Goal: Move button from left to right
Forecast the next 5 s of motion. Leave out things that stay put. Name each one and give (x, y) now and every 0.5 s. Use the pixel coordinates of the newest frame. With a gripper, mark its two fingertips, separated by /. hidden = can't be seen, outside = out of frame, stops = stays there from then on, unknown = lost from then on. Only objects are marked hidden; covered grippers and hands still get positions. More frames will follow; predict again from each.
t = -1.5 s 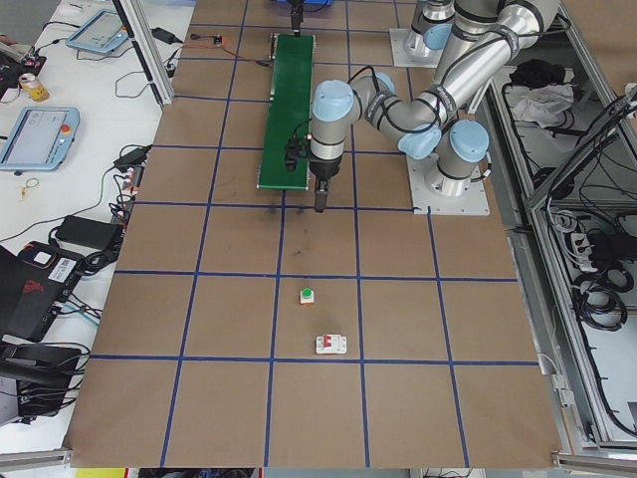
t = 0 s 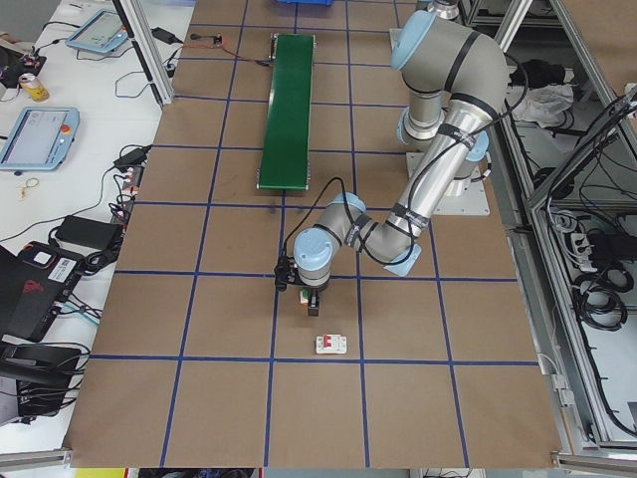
green push button: (307, 296) (307, 296) (300, 286) (287, 268) (278, 228) (269, 182) (272, 165) (282, 167) (284, 158) (286, 148) (288, 138)
right gripper: (313, 316)/(314, 304) (312, 317)/(312, 306) (304, 305)/(305, 295) (290, 281)/(291, 272) (281, 238)/(282, 231) (272, 190)/(273, 184) (275, 173)/(275, 167) (284, 176)/(284, 169) (291, 159)/(291, 151) (298, 142)/(297, 134) (304, 125)/(303, 117)

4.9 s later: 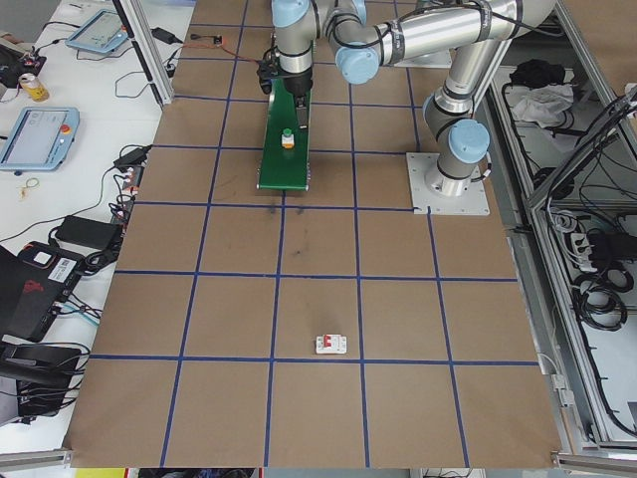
green push button: (288, 139) (288, 128) (289, 118) (290, 108) (291, 99) (292, 90) (293, 81) (294, 73) (295, 66) (295, 59) hidden
right gripper: (304, 127)/(303, 119) (308, 110)/(308, 102) (311, 103)/(311, 95) (312, 100)/(314, 92) (313, 98)/(315, 90) (312, 100)/(313, 92) (310, 101)/(312, 94) (310, 103)/(311, 96) stops

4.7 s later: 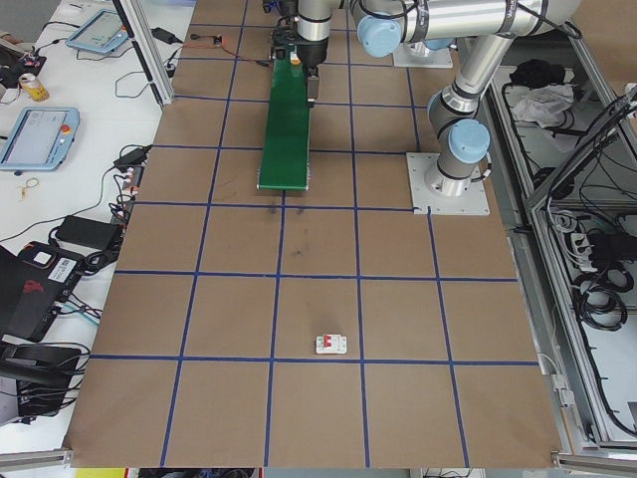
right gripper: (311, 107)/(313, 99) (309, 108)/(311, 100) (307, 110)/(309, 102) (305, 111)/(307, 103) (302, 111)/(304, 103) (299, 112)/(301, 104) (294, 118)/(296, 110) (297, 116)/(299, 108) (306, 108)/(308, 101) (308, 105)/(310, 98) (308, 102)/(310, 95)

